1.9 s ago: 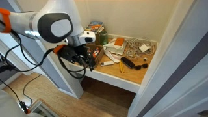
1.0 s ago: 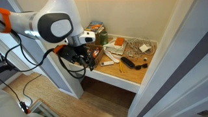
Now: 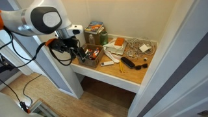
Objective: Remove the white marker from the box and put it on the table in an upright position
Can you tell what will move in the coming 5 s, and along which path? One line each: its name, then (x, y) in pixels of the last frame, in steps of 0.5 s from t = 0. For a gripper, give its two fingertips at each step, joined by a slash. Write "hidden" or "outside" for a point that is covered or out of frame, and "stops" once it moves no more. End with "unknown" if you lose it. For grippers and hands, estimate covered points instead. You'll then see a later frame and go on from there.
gripper: (85, 62)/(76, 58) (81, 52)/(74, 49) (84, 49)/(77, 45) (85, 49)/(78, 46) (85, 49)/(78, 46) (88, 51)/(81, 48) (88, 53)/(82, 49) (88, 53)/(83, 50) (88, 53)/(85, 52) stops

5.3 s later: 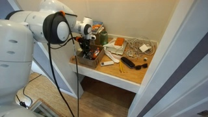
white marker: (85, 55) (85, 55) (87, 51) (88, 47) (91, 45) (94, 44) hidden hidden hidden hidden hidden
gripper: (86, 55)/(84, 54) (86, 55)/(85, 54) (87, 49)/(86, 48) (90, 41)/(89, 41) (92, 41)/(91, 41) (95, 40)/(93, 40) (104, 39)/(102, 39) (109, 44)/(107, 44) (108, 44)/(106, 44) (110, 45)/(108, 45) (115, 51)/(112, 51)

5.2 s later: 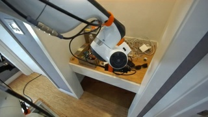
gripper: (115, 54)/(113, 54) (115, 59)/(114, 58) (115, 59)/(113, 59) (115, 62)/(113, 61) (116, 62)/(114, 62) (117, 62)/(115, 62) (117, 62)/(115, 62) (117, 62)/(115, 62) (117, 62)/(115, 62) (116, 61)/(114, 61) (115, 60)/(114, 61)

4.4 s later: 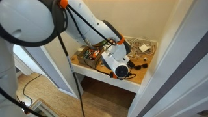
gripper: (116, 61)/(114, 61) (115, 60)/(114, 61) (115, 61)/(113, 61) (115, 62)/(114, 62) (117, 62)/(112, 62) (119, 62)/(111, 63) (121, 64)/(112, 65) (119, 66)/(110, 66) (117, 60)/(106, 60) (112, 60)/(101, 58) (112, 61)/(101, 58)

